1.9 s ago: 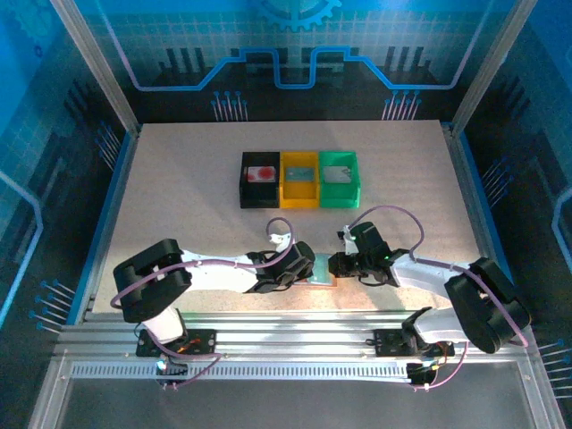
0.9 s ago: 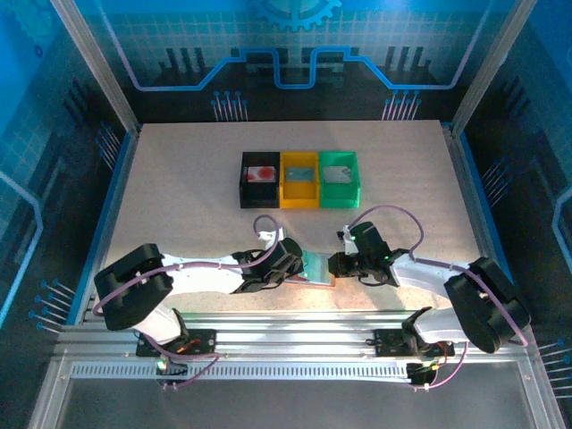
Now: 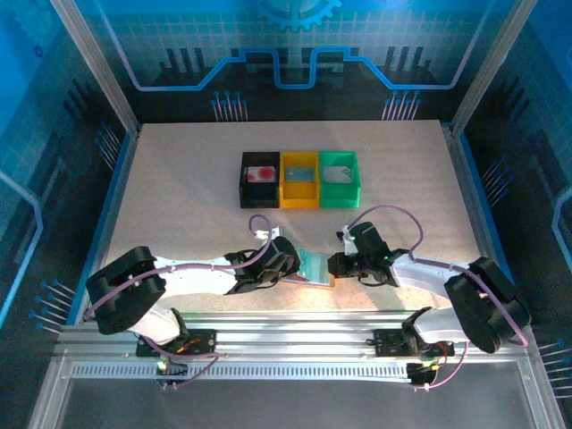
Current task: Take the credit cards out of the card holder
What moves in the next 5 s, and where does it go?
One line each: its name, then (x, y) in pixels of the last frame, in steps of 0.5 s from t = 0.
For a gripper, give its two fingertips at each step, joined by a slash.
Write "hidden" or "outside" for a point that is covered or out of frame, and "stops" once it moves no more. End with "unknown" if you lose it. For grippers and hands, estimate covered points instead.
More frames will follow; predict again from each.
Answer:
teal credit card: (303, 265) (297, 265) (297, 264) (299, 262) (301, 260) (304, 256) (305, 254) stops
robot's left gripper: (296, 258)/(296, 258) (289, 261)/(289, 261) (286, 258)/(286, 258) (289, 260)/(289, 260) (292, 255)/(292, 255) (295, 252)/(295, 252) (296, 251)/(296, 251) (298, 250)/(298, 250) (298, 251)/(298, 251) (297, 251)/(297, 251) (288, 248)/(299, 246)
robot's right gripper: (329, 266)/(329, 266) (328, 266)/(329, 266) (326, 264)/(330, 264) (314, 265)/(324, 262) (311, 269)/(321, 265) (305, 270)/(314, 265) (303, 270)/(311, 264) (306, 267)/(312, 263) (309, 265)/(313, 263) (310, 266)/(310, 266) (312, 261)/(312, 261)

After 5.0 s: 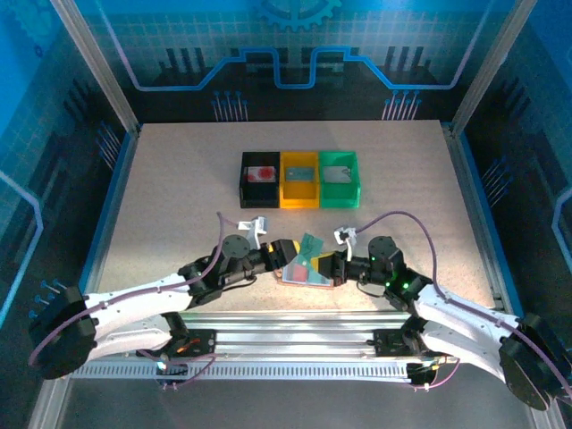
teal credit card: (308, 252) (324, 233) (323, 232) (320, 235) (319, 236) (309, 231) (290, 225) (283, 210) (297, 183) (302, 175) (301, 173)
robot's left gripper: (287, 249)/(298, 246) (299, 254)/(309, 251) (309, 250)/(316, 248) (311, 246)/(316, 245) (312, 244)/(314, 244) (310, 243)/(310, 243) (285, 231)/(285, 231) (279, 213)/(279, 213) (298, 181)/(298, 181) (301, 174)/(301, 174) (303, 166)/(303, 166)
robot's right gripper: (312, 260)/(312, 260) (324, 242)/(324, 242) (321, 242)/(321, 242) (317, 245)/(317, 245) (317, 245)/(317, 245) (319, 248)/(321, 249) (334, 243)/(349, 242) (348, 234)/(374, 233) (348, 239)/(373, 240) (348, 249)/(371, 249) (346, 249)/(368, 248)

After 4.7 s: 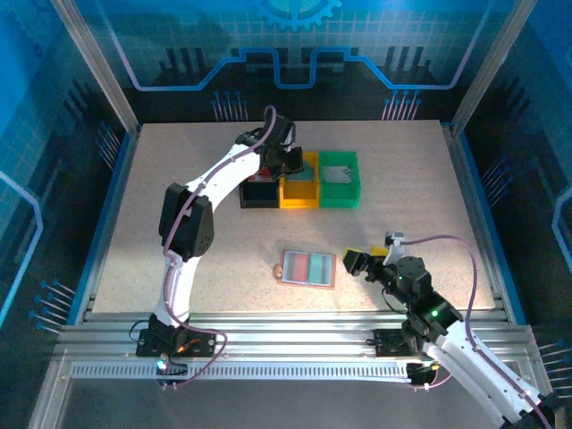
robot's left gripper: (300, 170)/(300, 170) (303, 165)/(303, 165) (303, 169)/(303, 169) (300, 170)/(300, 170) (298, 172)/(303, 171) (294, 165)/(302, 163) (294, 159)/(303, 156) (293, 147)/(309, 142) (284, 177)/(312, 177) (252, 243)/(281, 239) (256, 265)/(283, 259)
robot's right gripper: (347, 249)/(370, 249) (345, 249)/(367, 248) (344, 249)/(366, 248) (344, 249)/(365, 248) (342, 250)/(364, 248) (341, 250)/(363, 248) (341, 251)/(363, 249) (341, 251)/(362, 249) (338, 255)/(360, 253) (329, 261)/(342, 258) (322, 263)/(328, 261)

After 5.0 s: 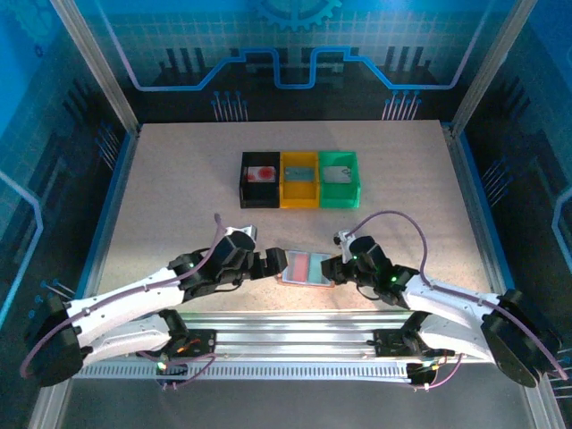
robot's left gripper: (256, 265)/(283, 259) (266, 272)/(294, 265) (271, 272)/(299, 265) (274, 273)/(302, 266) (281, 275)/(308, 267) (288, 270)/(316, 263) (285, 273)/(313, 267) (287, 273)/(315, 266) (290, 274)/(317, 266) stops

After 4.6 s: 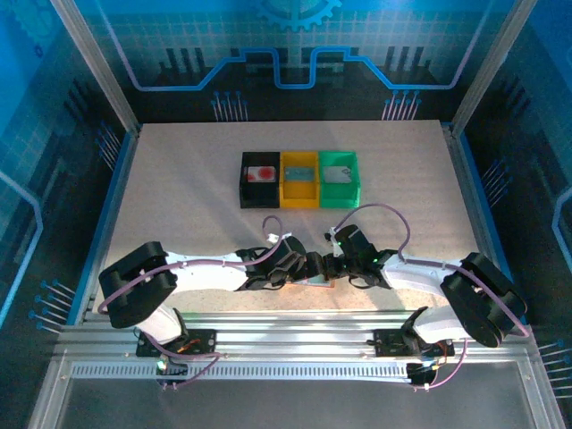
robot's left gripper: (291, 273)/(319, 265) (292, 272)/(320, 264) (295, 271)/(319, 264) (303, 263)/(320, 259) (311, 260)/(323, 257) (323, 256)/(334, 252) (319, 254)/(330, 250) (283, 269)/(296, 265) (280, 272)/(293, 268) (286, 270)/(298, 267) (287, 269)/(297, 267)
robot's right gripper: (321, 265)/(321, 265) (322, 265)/(322, 265) (321, 265)/(321, 265) (321, 265)/(321, 265) (322, 263)/(322, 263) (330, 257)/(330, 257) (337, 258)/(337, 258) (328, 263)/(328, 263) stops

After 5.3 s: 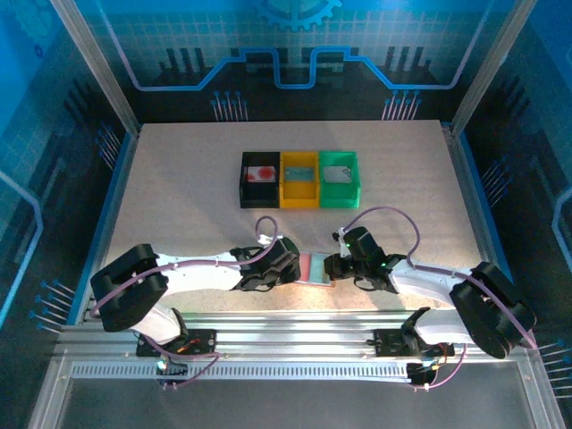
robot's left gripper: (284, 273)/(295, 271) (287, 271)/(296, 270) (295, 266)/(303, 265) (309, 262)/(314, 261) (321, 266)/(325, 265) (321, 261)/(330, 260) (297, 245)/(327, 244) (282, 247)/(310, 253) (282, 263)/(309, 267) (292, 266)/(315, 269) (300, 271)/(320, 271)
robot's right gripper: (325, 264)/(325, 264) (325, 264)/(325, 264) (325, 264)/(325, 264) (327, 258)/(327, 258) (341, 252)/(341, 252) (341, 257)/(341, 257) (339, 257)/(339, 257) (334, 257)/(334, 257) (331, 261)/(331, 261) stops

